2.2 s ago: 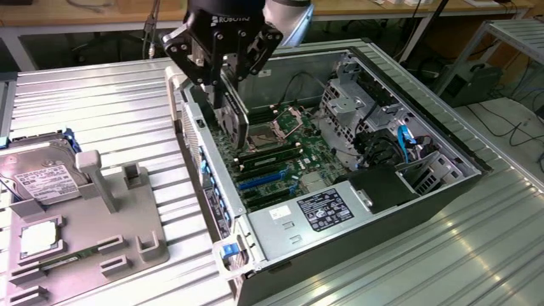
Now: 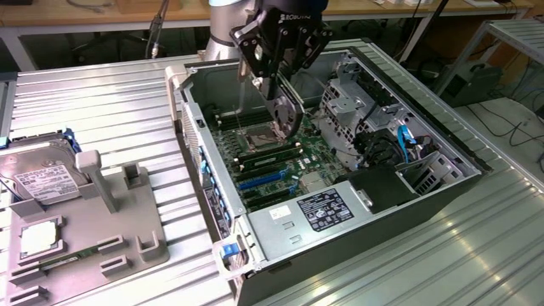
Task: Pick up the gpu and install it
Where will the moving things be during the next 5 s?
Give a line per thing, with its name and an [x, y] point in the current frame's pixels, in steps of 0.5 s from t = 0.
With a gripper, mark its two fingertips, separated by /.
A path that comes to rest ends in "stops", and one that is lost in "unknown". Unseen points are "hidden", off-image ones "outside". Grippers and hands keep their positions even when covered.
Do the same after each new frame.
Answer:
graphics card: [277, 96] [283, 95] [290, 94] [291, 94] [294, 93] [299, 93] [311, 90] [321, 88] [327, 87] [333, 85] [343, 83]
gripper: [280, 92]/[269, 94] [287, 91]/[277, 93] [291, 90]/[281, 93] [293, 90]/[282, 93] [298, 90]/[287, 92] [305, 89]/[295, 90] [317, 87]/[307, 88] [325, 85]/[316, 87] [330, 84]/[321, 87] [338, 83]/[329, 85] [347, 81]/[338, 84]

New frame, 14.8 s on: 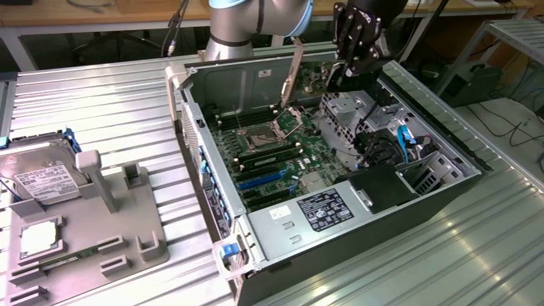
graphics card: [332, 75] [330, 75] [328, 76] [325, 78] [321, 79] [317, 81] [313, 82] [309, 84] [309, 86] [309, 88] [309, 92]
gripper: [338, 73]/[343, 81] [337, 73]/[342, 81] [335, 74]/[340, 82] [331, 75]/[336, 83] [324, 76]/[329, 84] [321, 78]/[326, 86] [317, 80]/[322, 88] [314, 81]/[320, 89] [314, 82]/[319, 90] [315, 86]/[320, 94] [315, 90]/[320, 98]

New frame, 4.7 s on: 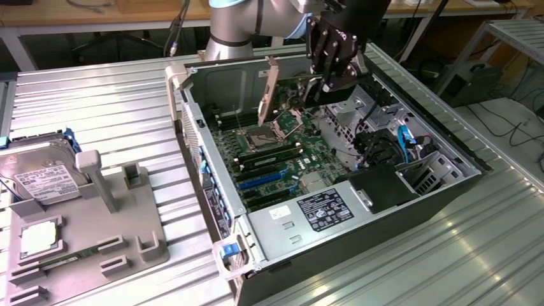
graphics card: [309, 90] [309, 93] [309, 95] [308, 96] [306, 98] [304, 101] [301, 104] [299, 108] [295, 113] [288, 119] [282, 124]
gripper: [314, 88]/[320, 96] [315, 92]/[321, 100] [314, 93]/[320, 101] [313, 93]/[319, 101] [311, 95]/[316, 103] [309, 98]/[314, 106] [306, 101]/[312, 109] [304, 104]/[309, 112] [301, 108]/[307, 116] [292, 114]/[297, 122] [286, 120]/[290, 128]

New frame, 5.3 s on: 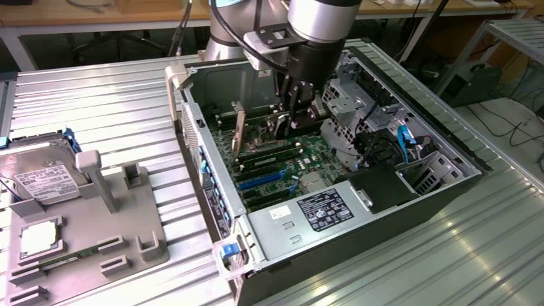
graphics card: [279, 128] [276, 132] [273, 135] [272, 138] [270, 141] [269, 144] [268, 146] [267, 148] [266, 150] [265, 154] [263, 157]
gripper: [285, 123]/[290, 130] [282, 127]/[287, 134] [279, 131]/[283, 138] [277, 134]/[281, 142] [276, 138]/[280, 145] [275, 141]/[279, 149] [274, 143]/[279, 150] [274, 145]/[279, 153] [272, 147]/[277, 155] [271, 150]/[276, 157] [271, 152]/[275, 160]

